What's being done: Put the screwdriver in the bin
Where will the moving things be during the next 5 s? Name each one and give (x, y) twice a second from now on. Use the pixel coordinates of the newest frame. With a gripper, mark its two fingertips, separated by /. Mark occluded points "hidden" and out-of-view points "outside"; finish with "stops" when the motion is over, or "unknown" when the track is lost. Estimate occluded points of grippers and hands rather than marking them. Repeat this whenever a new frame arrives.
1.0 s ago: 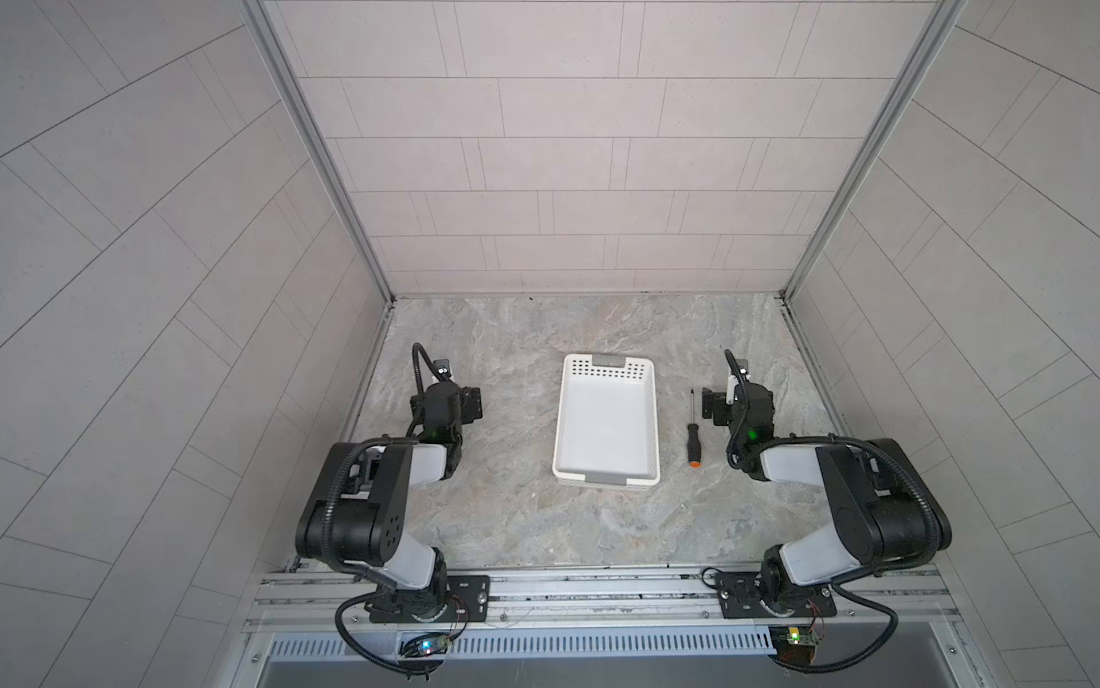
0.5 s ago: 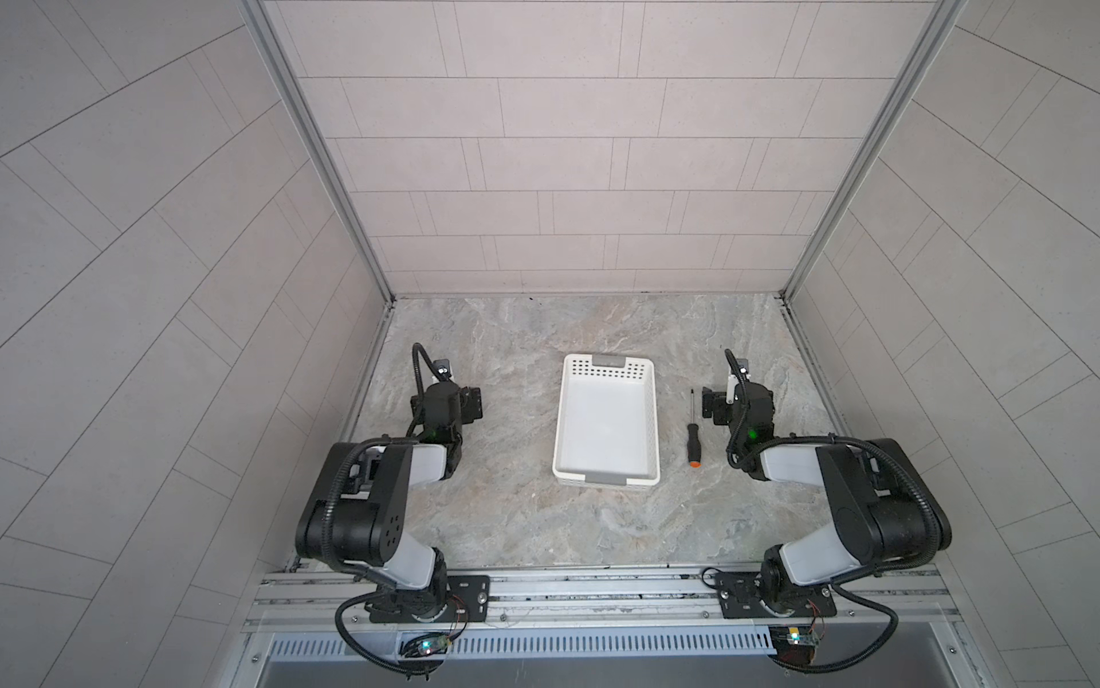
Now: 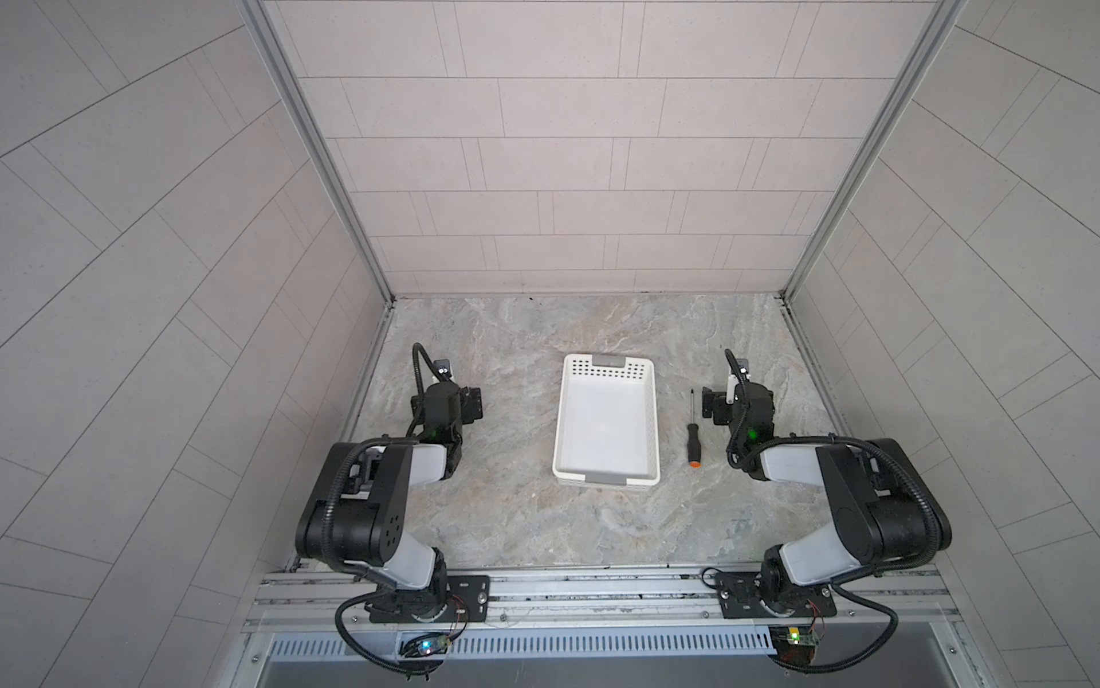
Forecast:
left gripper: (423, 397)/(476, 394) (414, 379)/(472, 374) (415, 366)/(474, 371) (420, 365)/(479, 376) stops
right gripper: (706, 396)/(761, 397) (708, 388)/(766, 390) (697, 373)/(762, 370) (693, 380)/(757, 374) (691, 414)/(743, 408) (684, 437)/(724, 432) (681, 442)/(712, 439) (688, 442)/(703, 440) (697, 440)/(713, 438) (679, 438)/(695, 434) (628, 437)/(643, 432)

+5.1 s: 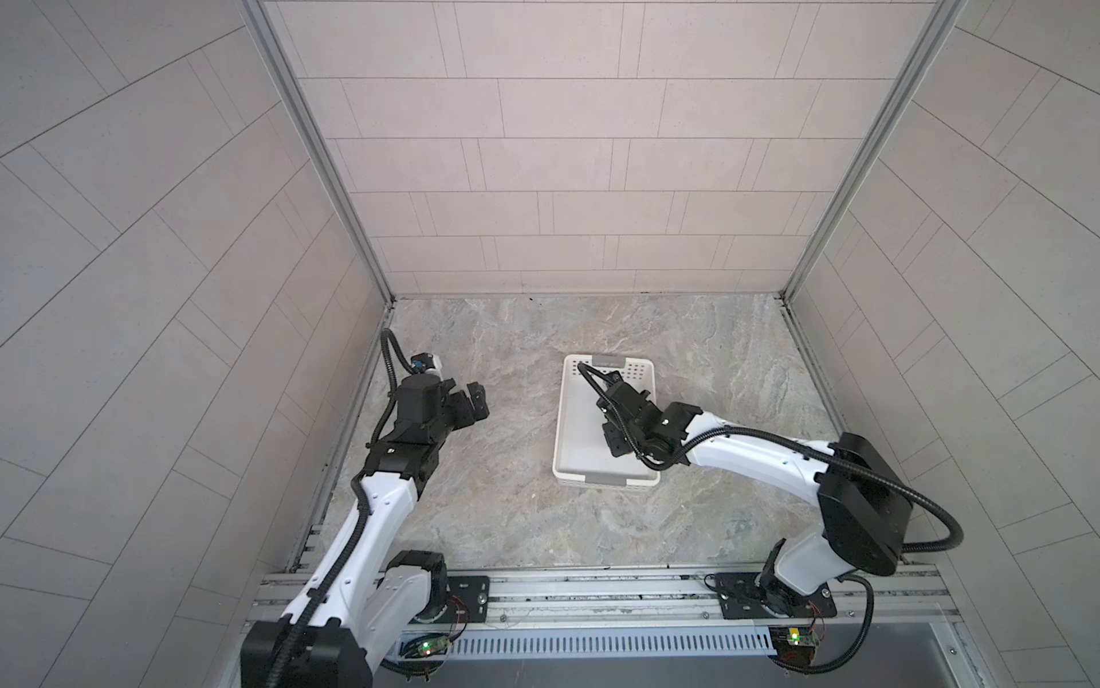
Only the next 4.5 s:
left gripper: (421, 373)/(478, 384) (420, 373)/(476, 384) (418, 375)/(474, 384) (402, 382)/(462, 390) (394, 397)/(454, 397) (395, 393)/(459, 392) (399, 391)/(463, 388) (405, 402)/(466, 397) (414, 406)/(473, 399) (417, 400)/(474, 393)
right gripper: (608, 437)/(624, 432) (600, 441)/(615, 435) (593, 444)/(622, 432) (612, 409)/(663, 382) (684, 377)/(756, 375) (718, 381)/(790, 389) (720, 385)/(788, 392) (709, 396)/(773, 397) stops

